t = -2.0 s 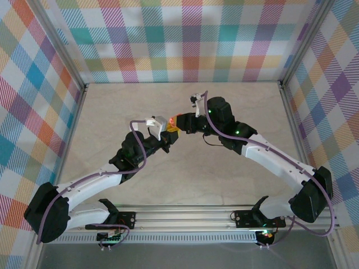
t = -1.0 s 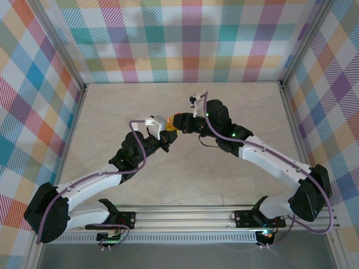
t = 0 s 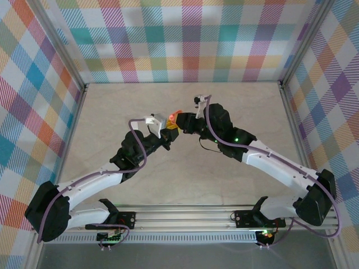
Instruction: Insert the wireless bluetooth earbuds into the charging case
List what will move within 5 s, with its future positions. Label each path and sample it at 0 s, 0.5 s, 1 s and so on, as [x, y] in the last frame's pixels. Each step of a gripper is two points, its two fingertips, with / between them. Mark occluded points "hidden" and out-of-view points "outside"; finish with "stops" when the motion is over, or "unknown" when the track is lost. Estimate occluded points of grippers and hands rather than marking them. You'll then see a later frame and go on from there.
orange charging case: [176, 118] [175, 116] [175, 115] [176, 115] [177, 117] [177, 117] [177, 116] [180, 121] [183, 127] [185, 129] [186, 128]
orange earbud: [172, 118] [171, 116] [171, 115] [172, 115] [173, 117] [173, 117] [173, 116] [176, 120] [180, 126] stops
robot's left gripper: [176, 122]/[179, 124] [177, 120]/[180, 122] [176, 118]/[179, 120] [176, 119]/[179, 121] [176, 121]/[179, 123] [177, 122]/[180, 123] [177, 121]/[179, 122] [179, 124]/[182, 126] [182, 131]/[183, 133] [185, 132]/[186, 135] [185, 131]/[187, 134]
robot's right gripper: [176, 116]/[180, 117] [177, 114]/[180, 115] [177, 113]/[179, 114] [175, 116]/[178, 117] [174, 118]/[178, 119] [174, 119]/[180, 120] [175, 120]/[183, 121] [182, 110]/[189, 109] [181, 124]/[184, 122] [184, 129]/[186, 127] [184, 131]/[187, 128]

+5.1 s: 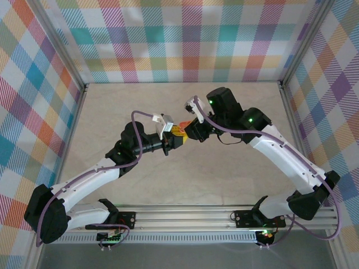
orange charging case: [186, 128] [187, 128] [187, 128] [187, 131] [185, 133] [182, 133] [173, 132] [165, 132] [164, 132] [167, 130] [168, 129]
robot's left gripper: [185, 131]/[187, 134] [185, 131]/[187, 134] [185, 131]/[187, 134] [185, 134]/[187, 136] [182, 135]/[184, 137] [180, 134]/[182, 137] [171, 133]/[173, 135] [164, 134]/[166, 135] [162, 135]/[164, 136] [167, 134]/[168, 135] [168, 132]/[169, 134]
robot's right gripper: [185, 130]/[187, 128] [186, 129]/[188, 127] [195, 114]/[199, 112] [186, 121]/[188, 121] [181, 123]/[183, 123] [179, 126]/[181, 126] [185, 124]/[191, 122] [181, 123]/[185, 122] [181, 127]/[184, 126] [172, 135]/[174, 132] [171, 134]/[171, 133]

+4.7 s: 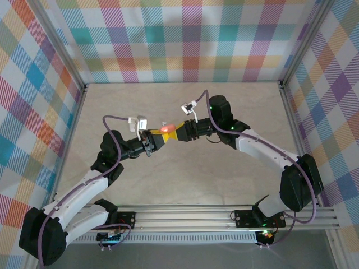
orange charging case: [168, 129] [168, 128] [169, 128] [173, 124] [178, 120] [181, 119] stops
robot's left gripper: [167, 133]/[168, 134] [167, 133]/[168, 134] [158, 131]/[168, 135] [136, 138]/[153, 137] [126, 142]/[144, 139] [118, 145]/[136, 138] [125, 134]/[140, 127] [129, 126]/[141, 122] [128, 130]/[140, 127] [130, 130]/[138, 129] [137, 133]/[144, 132]
robot's right gripper: [171, 135]/[172, 133] [171, 134]/[171, 133] [172, 131]/[174, 130] [180, 124]/[183, 124] [178, 120]/[181, 121] [182, 118]/[188, 119] [185, 115]/[193, 116] [187, 122]/[194, 122] stops

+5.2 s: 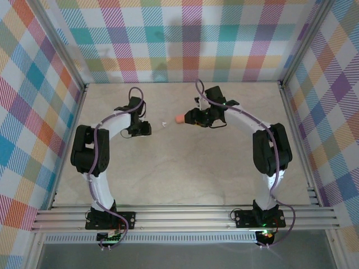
robot's left gripper: [141, 134]/[148, 133] [159, 139]/[166, 141] [174, 156]/[179, 161] [169, 155]/[176, 165] [149, 141]/[163, 148] [138, 155]/[153, 156] [138, 160]/[153, 160] [138, 160]/[152, 159] [137, 161]/[151, 159] [136, 162]/[149, 157] [142, 158]/[152, 154]
robot's right gripper: [185, 122]/[191, 123] [195, 127]/[201, 130] [208, 134]/[215, 137] [207, 137]/[214, 141] [189, 142]/[198, 143] [176, 155]/[187, 153] [176, 159]/[181, 150] [177, 162]/[177, 152] [176, 163]/[176, 152] [176, 163]/[176, 153] [176, 159]/[177, 151]

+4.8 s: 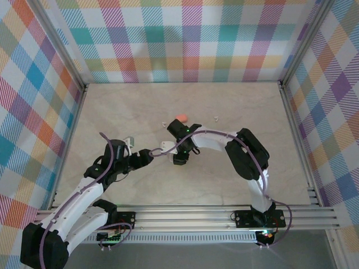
white charging case: [176, 159] [171, 147] [166, 145] [166, 145] [163, 140] [160, 134] [162, 128] [165, 125] [166, 125] stops
robot's left gripper: [140, 160]/[151, 155] [144, 153]/[153, 151] [154, 144]/[161, 144] [163, 146]/[168, 145] [166, 145]/[168, 145] [156, 135]/[158, 135] [158, 127]/[160, 128] [161, 125]/[162, 126] [162, 125]/[163, 127] [161, 126]/[165, 132] [166, 128]/[168, 132]
robot's right gripper: [177, 161]/[177, 153] [172, 150]/[173, 142] [168, 151]/[168, 142] [168, 151]/[169, 140] [169, 150]/[170, 140] [175, 137]/[179, 125] [171, 132]/[172, 127] [169, 133]/[169, 129] [168, 130]/[168, 128] [169, 129]/[169, 127] [172, 131]/[171, 129]

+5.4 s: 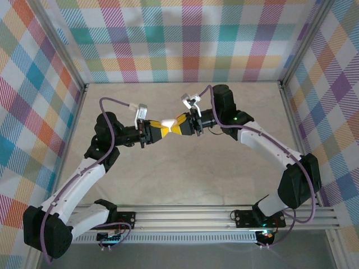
white charging case: [169, 125] [164, 130] [161, 136] [161, 138] [161, 138] [160, 137] [160, 137] [161, 138] [159, 136] stops
robot's left gripper: [167, 127]/[168, 129] [161, 131]/[163, 133] [158, 138]/[160, 140] [159, 139]/[160, 141] [158, 139]/[160, 142] [158, 138]/[160, 140] [158, 139]/[160, 141] [160, 141]/[161, 143] [158, 139]/[160, 141] stops
robot's right gripper: [172, 130]/[172, 128] [174, 131]/[174, 121] [170, 128]/[172, 117] [162, 133]/[164, 122] [163, 134]/[165, 122] [164, 137]/[166, 125] [165, 135]/[169, 123] [165, 131]/[170, 119] [168, 126]/[175, 116] [180, 114]/[189, 108] [207, 112]/[216, 114]

